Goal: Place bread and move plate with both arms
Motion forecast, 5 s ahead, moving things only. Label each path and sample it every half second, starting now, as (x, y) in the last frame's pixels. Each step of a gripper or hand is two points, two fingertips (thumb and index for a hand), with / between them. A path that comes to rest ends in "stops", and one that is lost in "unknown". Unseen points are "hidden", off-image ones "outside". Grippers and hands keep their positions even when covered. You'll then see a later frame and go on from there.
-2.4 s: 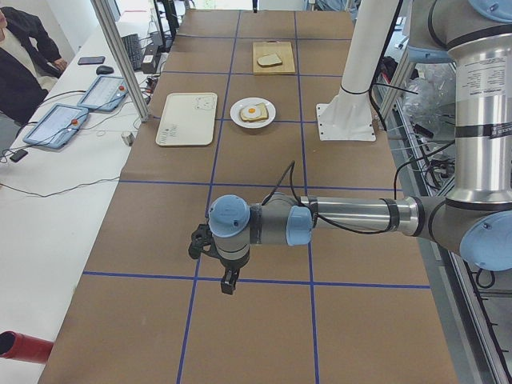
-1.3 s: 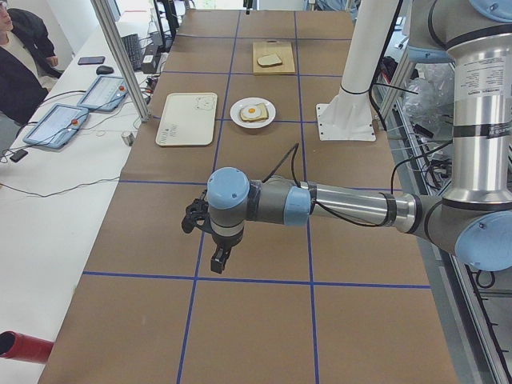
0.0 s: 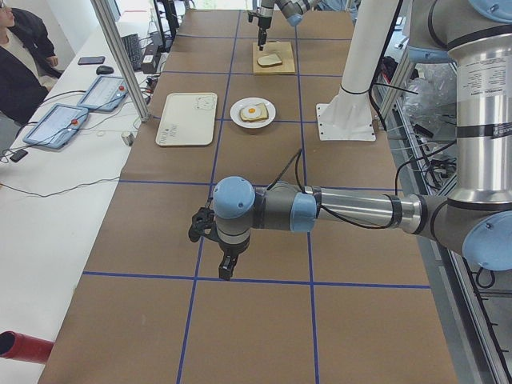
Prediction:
robot's right gripper: (263, 51)/(261, 46) (267, 58)/(265, 54) (270, 59)/(269, 55) (271, 59)/(269, 57) (272, 57)/(271, 56) (273, 56)/(273, 55) (272, 53)/(272, 53) (272, 52)/(272, 51) (270, 47)/(270, 47) (270, 46)/(270, 46) (272, 52)/(272, 49)

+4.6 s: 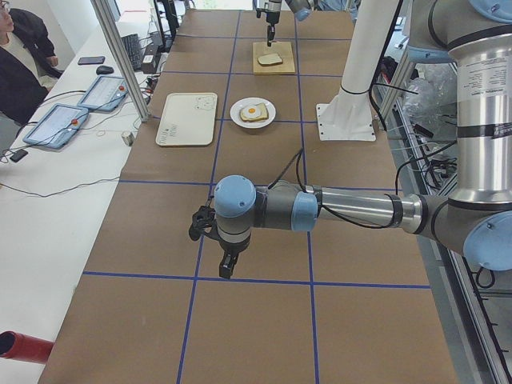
plain bread slice: (270, 60) (270, 60) (270, 60) (270, 60) (271, 60) (271, 61) (270, 60) (268, 57) (265, 54) (254, 55) (251, 73)
robot's right gripper: (271, 47)/(271, 46) (273, 54)/(272, 50) (277, 55)/(277, 52) (279, 55)/(278, 53) (279, 55)/(279, 54) (279, 55)/(279, 55) (279, 54)/(279, 54) (277, 50)/(277, 50) (273, 44)/(273, 44) (263, 43)/(263, 43) (252, 63)/(252, 63)

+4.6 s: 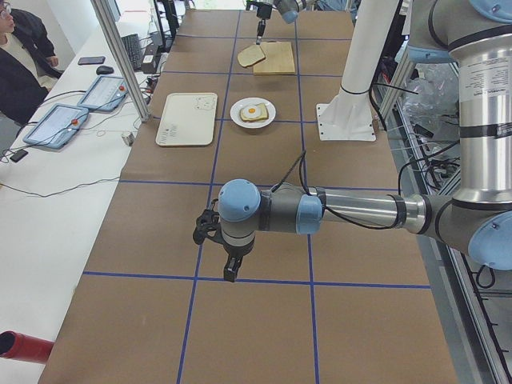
plain bread slice: (251, 55) (251, 77) (251, 100) (251, 107) (253, 110) stops
person's hand: (51, 64)/(54, 66) (51, 64)/(54, 66) (51, 64)/(54, 66) (51, 64)/(54, 66) (51, 64)/(54, 66) (51, 64)/(54, 66) (51, 64)/(54, 66) (51, 64)/(54, 66) (51, 64)/(54, 66) (57, 64)/(61, 64) (66, 63)/(73, 60)
robot's left gripper: (233, 276)/(243, 247) (233, 277)/(244, 248) (233, 277)/(244, 248) (233, 276)/(243, 248) (231, 274)/(242, 246) (201, 237)/(219, 214) (179, 205)/(202, 186) (204, 170)/(218, 149) (232, 153)/(237, 131) (251, 140)/(252, 120) (263, 133)/(264, 116)
robot's right gripper: (260, 45)/(260, 45) (252, 68)/(252, 68) (259, 91)/(259, 91) (264, 98)/(264, 98) (255, 88)/(255, 87) (236, 62)/(237, 56) (236, 34)/(234, 26) (252, 9)/(250, 2) (258, 3)/outside stops

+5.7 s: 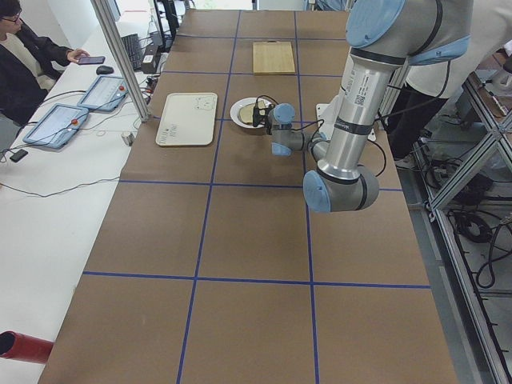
plain bread slice: (254, 112) (252, 112) (252, 111) (249, 108) (246, 103) (242, 99) (211, 101) (189, 103) (188, 107) stops
white round plate: (253, 113) (252, 112) (251, 112) (249, 109) (245, 105) (242, 100) (210, 103) (187, 106) (187, 109) stops
toast with fried egg: (254, 113) (252, 113) (252, 112) (249, 110) (246, 105) (242, 100) (211, 103) (189, 106) (188, 109) stops
person's hand: (79, 62)/(89, 55) (79, 62)/(88, 56) (78, 62)/(87, 56) (78, 62)/(86, 57) (78, 62)/(86, 57) (78, 62)/(86, 57) (78, 61)/(84, 57) (79, 60)/(84, 57) (82, 58)/(91, 56) (85, 57)/(98, 55) (87, 57)/(101, 56)
robot's left gripper: (267, 126)/(267, 117) (263, 127)/(263, 118) (259, 127)/(258, 118) (258, 127)/(257, 120) (257, 121)/(257, 119) (250, 110)/(250, 109) (219, 108)/(219, 107) (196, 114)/(196, 113) (199, 116)/(198, 115) (210, 124)/(205, 109) (208, 133)/(205, 114)

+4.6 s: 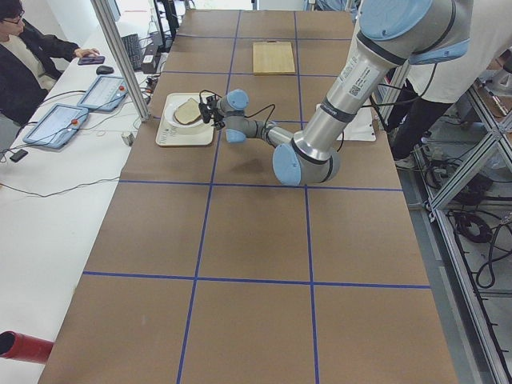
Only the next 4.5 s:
robot's left gripper: (212, 125)/(207, 107) (202, 138)/(202, 119) (179, 175)/(190, 158) (169, 217)/(185, 197) (191, 259)/(204, 233) (209, 266)/(219, 239) (211, 265)/(222, 237) (218, 267)/(228, 239) (225, 270)/(234, 242) (225, 270)/(234, 242)

